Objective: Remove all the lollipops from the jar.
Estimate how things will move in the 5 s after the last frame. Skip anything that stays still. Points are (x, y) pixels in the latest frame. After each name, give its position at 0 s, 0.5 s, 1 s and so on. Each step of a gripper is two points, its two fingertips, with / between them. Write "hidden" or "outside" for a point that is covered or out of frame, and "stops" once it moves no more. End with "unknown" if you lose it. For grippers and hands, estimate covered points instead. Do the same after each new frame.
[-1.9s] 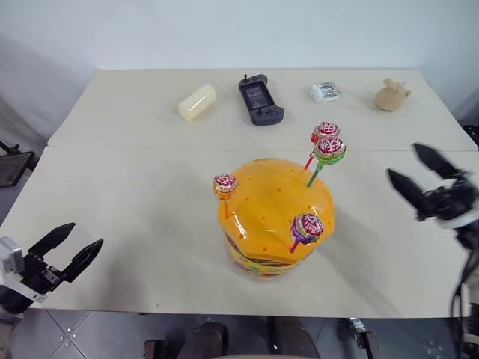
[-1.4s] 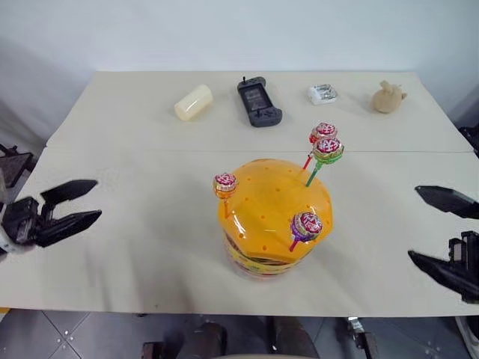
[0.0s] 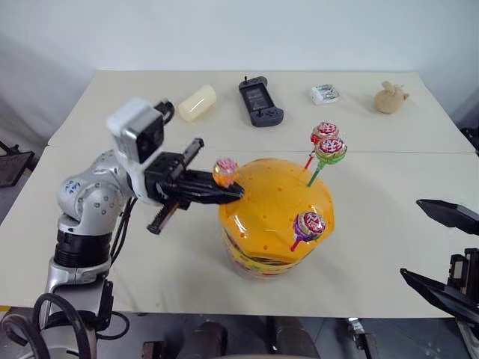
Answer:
orange lollipop: (226, 181) (115, 141) (76, 220) (69, 241) hidden (70, 242) (70, 242) (70, 242) hidden hidden hidden
purple lollipop: (305, 229) (305, 229) (305, 229) (305, 229) (305, 229) (305, 229) (300, 234) (305, 235) (306, 232) (333, 204) (382, 159)
left gripper: (241, 188)/(244, 194) (126, 139)/(129, 141) (84, 220)/(87, 223) (76, 193)/(86, 214) (132, 193)/(125, 237) (168, 202)/(156, 256) (167, 202)/(155, 255) (166, 203)/(154, 255) (166, 209)/(154, 261) (167, 208)/(155, 261) (167, 203)/(158, 258)
right gripper: (416, 201)/(400, 269) (418, 177)/(403, 248) (381, 196)/(378, 263) (368, 178)/(367, 235) (325, 203)/(339, 270) (287, 203)/(306, 277) (294, 222)/(299, 246) (328, 176)/(327, 183) (313, 205)/(318, 255) (326, 194)/(325, 239) (362, 161)/(361, 178)

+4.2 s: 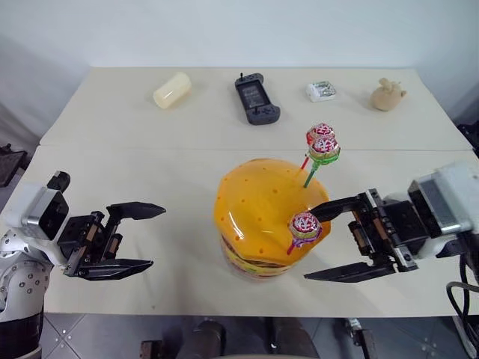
purple lollipop: (304, 230) (353, 186) (402, 141) (405, 227) (394, 248) stops
green lollipop: (323, 155) (323, 155) (323, 155) (323, 155) (323, 155) (323, 155) (323, 155) (332, 148) (388, 133) (429, 211) (413, 207)
left gripper: (166, 211)/(153, 263) (167, 206)/(156, 260) (168, 201)/(159, 257) (175, 205)/(163, 265) (153, 132)/(149, 185) (149, 128)/(146, 174) (167, 171)/(164, 214) (178, 193)/(175, 236) (184, 182)/(179, 231) (193, 190)/(184, 247) (183, 181)/(176, 235)
right gripper: (304, 215)/(304, 276) (340, 181)/(339, 215) (376, 147)/(375, 154) (401, 217)/(397, 224) (394, 191)/(382, 214) (354, 170)/(348, 202) (316, 163)/(314, 203) (297, 155)/(298, 181) (348, 142)/(347, 148) (421, 215)/(417, 221) (415, 210)/(399, 229)

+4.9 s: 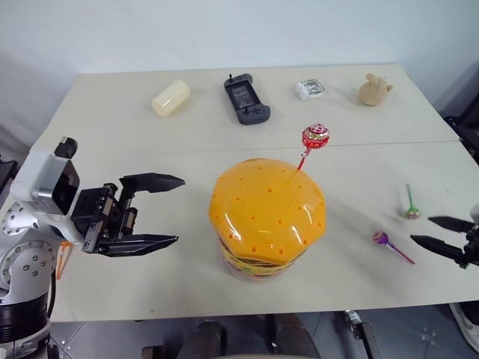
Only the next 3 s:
red lollipop: (319, 139) (317, 141) (315, 142) (339, 114) (370, 80) (436, 177) (431, 223)
left gripper: (186, 182)/(178, 238) (170, 177)/(167, 225) (155, 172)/(156, 212) (161, 173)/(160, 216) (168, 174)/(166, 220) (186, 197)/(173, 253) (180, 199)/(171, 252)
right gripper: (427, 218)/(410, 236) (368, 178)/(355, 201) (308, 138)/(299, 166) (322, 126)/(319, 140) (349, 100)/(345, 106) (433, 188)/(431, 191) (443, 215)/(425, 228)

